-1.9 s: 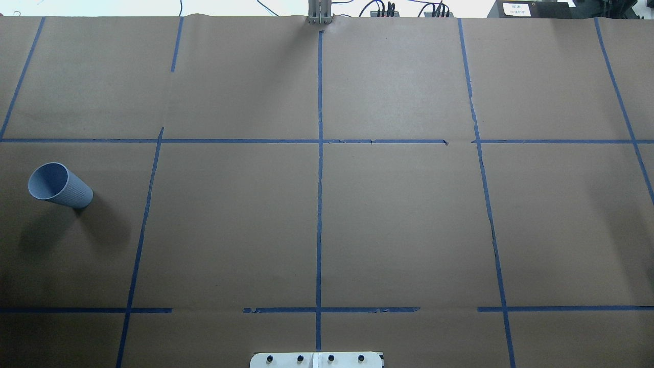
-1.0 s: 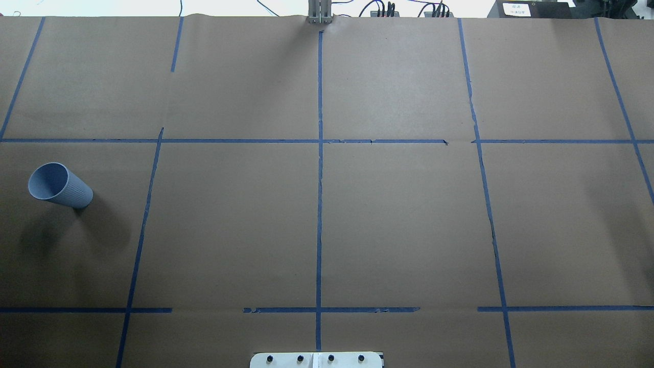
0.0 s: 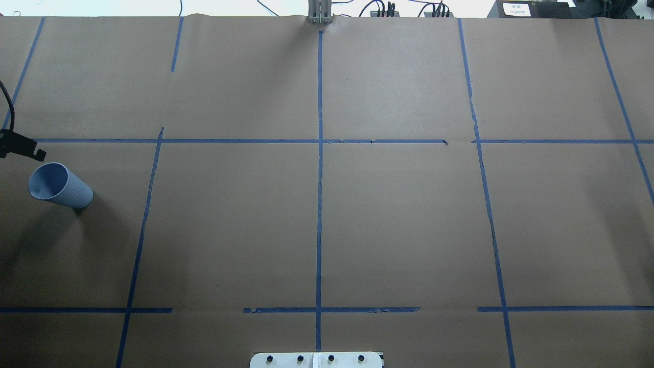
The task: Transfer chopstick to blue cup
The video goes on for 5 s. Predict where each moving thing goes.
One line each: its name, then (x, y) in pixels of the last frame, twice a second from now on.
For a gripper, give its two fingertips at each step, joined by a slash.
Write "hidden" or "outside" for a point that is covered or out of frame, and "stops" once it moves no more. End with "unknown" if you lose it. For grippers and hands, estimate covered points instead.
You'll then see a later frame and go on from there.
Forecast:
blue cup: (60, 186) (61, 186) (64, 183) (114, 176) (206, 164) (289, 164) (313, 178) stops
robot's left gripper: (37, 162)/(68, 165) (49, 183)/(78, 186) (63, 187)/(79, 189) (95, 168)/(96, 168) (183, 138)/(185, 138) (284, 170)/(286, 170) (309, 185)/(311, 185) (305, 185)/(317, 184) (234, 153)/(274, 156) (100, 106)/(134, 116) (21, 129)/(56, 135)

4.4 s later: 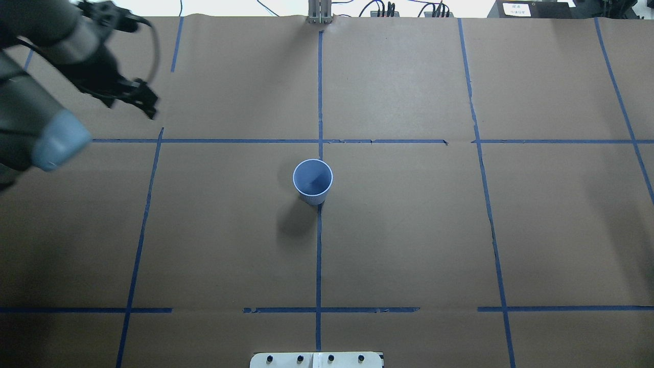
robot's left gripper: (126, 112)/(161, 121) (32, 123)/(67, 130) outside/(21, 148) outside/(7, 157) outside outside outside outside stops

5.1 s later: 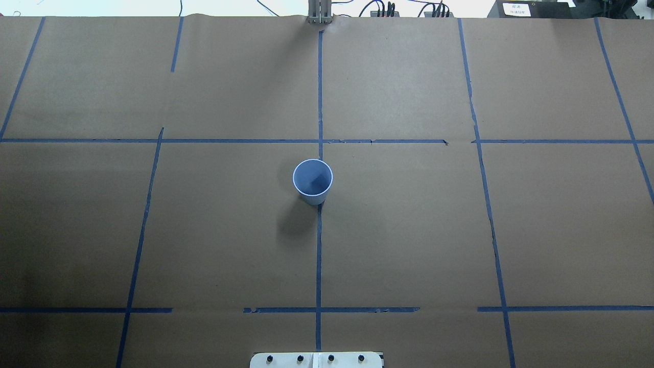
pink chopstick: hidden hidden hidden hidden hidden (485, 126) (437, 129) (362, 134) (332, 137) (329, 148) (326, 160)
robot's right gripper: outside outside outside outside outside (557, 87)/(561, 88) (451, 91)/(455, 93) (372, 105)/(377, 107) (344, 108)/(348, 110) (334, 131)/(338, 133) (333, 143)/(337, 145)

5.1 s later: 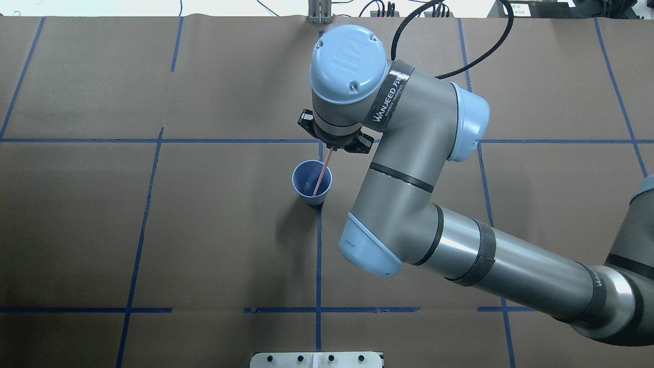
robot's right gripper: (333, 144)/(337, 146) (320, 140)/(347, 151) (336, 114)/(379, 129) (425, 81)/(470, 89) (542, 79)/(584, 76) outside outside outside outside outside outside

